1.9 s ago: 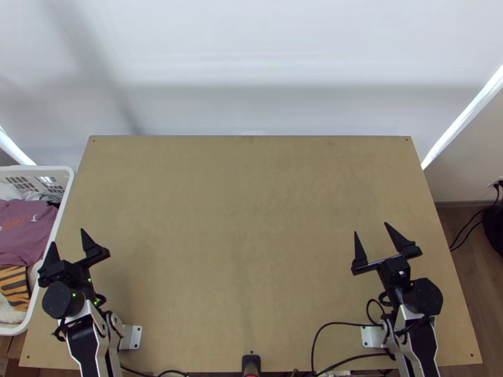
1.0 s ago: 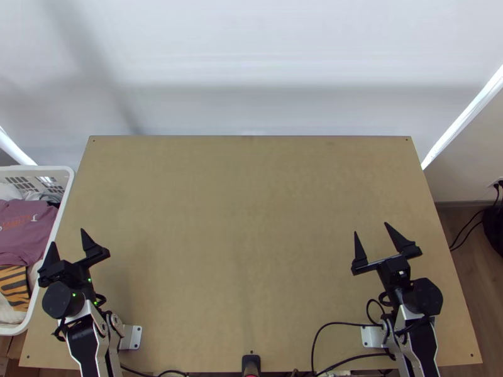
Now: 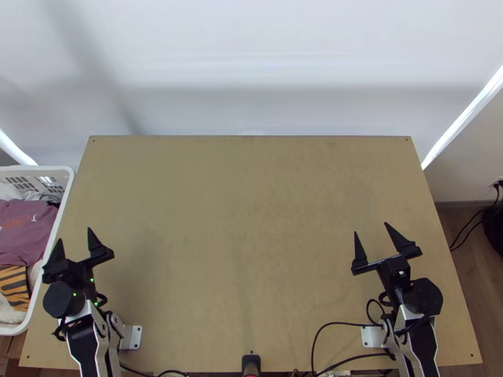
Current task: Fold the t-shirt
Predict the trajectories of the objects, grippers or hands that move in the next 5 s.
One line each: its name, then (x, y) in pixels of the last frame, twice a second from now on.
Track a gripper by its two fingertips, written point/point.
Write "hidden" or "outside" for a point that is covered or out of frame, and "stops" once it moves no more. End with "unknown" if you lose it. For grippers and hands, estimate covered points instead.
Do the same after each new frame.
mauve t-shirt: (19, 232) (19, 232) (19, 232) (19, 232) (19, 232) (19, 232) (19, 232) (17, 231) (14, 230) (44, 214) (113, 209)
robot's left gripper: (75, 232)/(75, 232) (54, 246)/(54, 246) (33, 240)/(33, 240) (23, 239)/(23, 239) outside outside outside outside outside (5, 180)/(5, 180) (125, 175)/(125, 175)

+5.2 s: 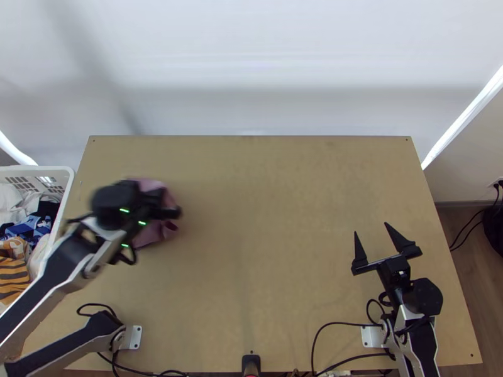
mauve t-shirt: (146, 213) (190, 220) (218, 225) stops
robot's left gripper: (168, 188)/(168, 188) (239, 217)/(239, 217) (291, 213)/(291, 213) (215, 186)/(215, 186) (162, 193)/(162, 193) (135, 209)/(135, 209) (134, 207)/(134, 207) (138, 193)/(138, 193) (145, 184)/(145, 184) (146, 191)/(146, 191) (143, 189)/(143, 189)
robot's right gripper: (370, 226)/(370, 226) (370, 226)/(370, 226) (370, 226)/(370, 226) (370, 226)/(370, 226) (370, 226)/(370, 226) (370, 226)/(370, 226) (368, 227)/(368, 227) (326, 243)/(326, 243) (271, 243)/(271, 243) (242, 252)/(242, 252) (240, 249)/(240, 249)

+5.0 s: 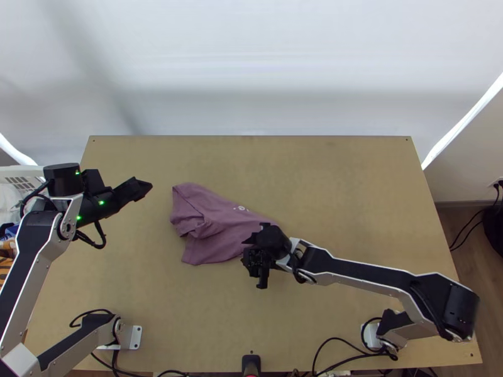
mauve t-shirt: (220, 226) (220, 226) (221, 225) (225, 221) (230, 215) (232, 215) (232, 215) (232, 200) (232, 177) (235, 168) (248, 193)
robot's left gripper: (143, 189)/(143, 189) (143, 189)/(143, 189) (143, 191)/(143, 191) (150, 194)/(150, 194) (170, 219)/(170, 219) (180, 230)/(180, 230) (180, 234)/(180, 234) (176, 219)/(176, 219) (148, 172)/(148, 172) (132, 159)/(132, 159) (157, 206)/(157, 206)
robot's right gripper: (240, 249)/(240, 249) (241, 244)/(241, 244) (241, 228)/(241, 228) (262, 196)/(262, 196) (278, 177)/(278, 177) (280, 176)/(280, 176) (281, 174)/(281, 174) (289, 169)/(289, 169) (325, 148)/(325, 148) (339, 148)/(339, 148) (342, 159)/(342, 159)

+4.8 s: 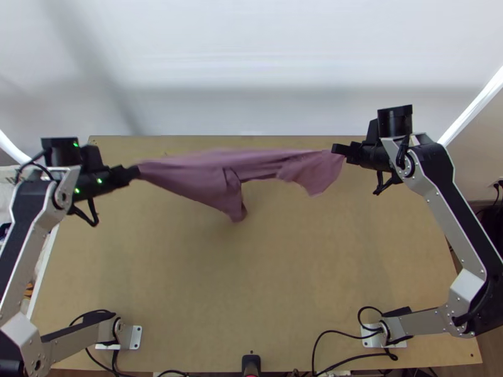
mauve t-shirt: (239, 176) (262, 218) (257, 218) (255, 198) (253, 177) (257, 171) (262, 164) (251, 218) (241, 268) (243, 249) (246, 231)
robot's left gripper: (133, 174)/(133, 174) (186, 247)/(186, 247) (182, 243)/(182, 243) (183, 243)/(183, 243) (152, 183)/(152, 183) (88, 114)/(88, 114) outside/(32, 84) outside/(12, 155) (117, 209)/(117, 209) (126, 196)/(149, 186) (148, 162)/(148, 162)
robot's right gripper: (348, 150)/(348, 150) (329, 173)/(329, 173) (323, 173)/(323, 173) (323, 172)/(323, 172) (337, 137)/(337, 137) (390, 66)/(390, 66) (494, 67)/(494, 67) outside (365, 203)/(365, 203) (341, 169)/(341, 169) (332, 139)/(332, 139)

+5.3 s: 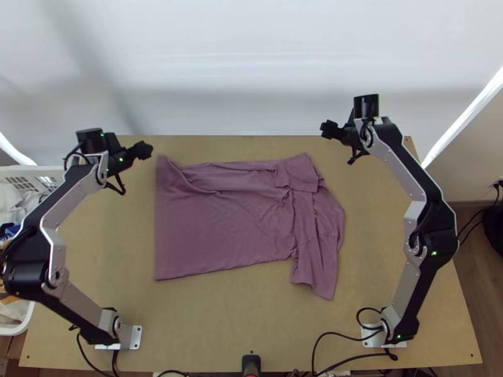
robot's left gripper: (144, 147)/(144, 147) (129, 145)/(129, 145) (130, 164)/(130, 164) (129, 170)/(129, 170) (129, 171)/(129, 171) (132, 177)/(132, 177) (155, 266)/(155, 266) (156, 277)/(156, 277) (159, 277)/(159, 277) (161, 281)/(161, 281) (161, 264)/(161, 264)
robot's right gripper: (336, 133)/(336, 133) (361, 192)/(361, 192) (345, 237)/(345, 237) (338, 236)/(338, 236) (337, 237)/(337, 237) (335, 235)/(335, 235) (334, 235)/(334, 235) (334, 234)/(334, 234) (333, 234)/(333, 234) (334, 235)/(334, 235) (343, 224)/(343, 224)

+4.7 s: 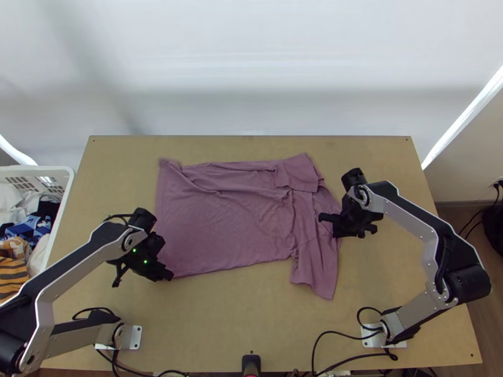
mauve t-shirt: (248, 220) (255, 210) (245, 161) (237, 128) (233, 148) (235, 248) (245, 270) (248, 257) (248, 241) (248, 239) (248, 244)
robot's left gripper: (162, 277)/(162, 277) (155, 228)/(155, 228) (91, 133)/(128, 125) (1, 74)/(46, 56) outside outside/(30, 158) (110, 209)/(135, 205) (124, 192)/(146, 185) (133, 182)/(156, 172) (138, 184)/(156, 175) (137, 205)/(155, 195)
robot's right gripper: (334, 234)/(334, 234) (350, 204)/(350, 204) (375, 121)/(375, 121) (434, 43)/(434, 43) outside (443, 159)/(443, 159) (354, 191)/(354, 191) (347, 181)/(347, 181) (338, 162)/(338, 162) (342, 174)/(342, 174) (345, 190)/(345, 190)

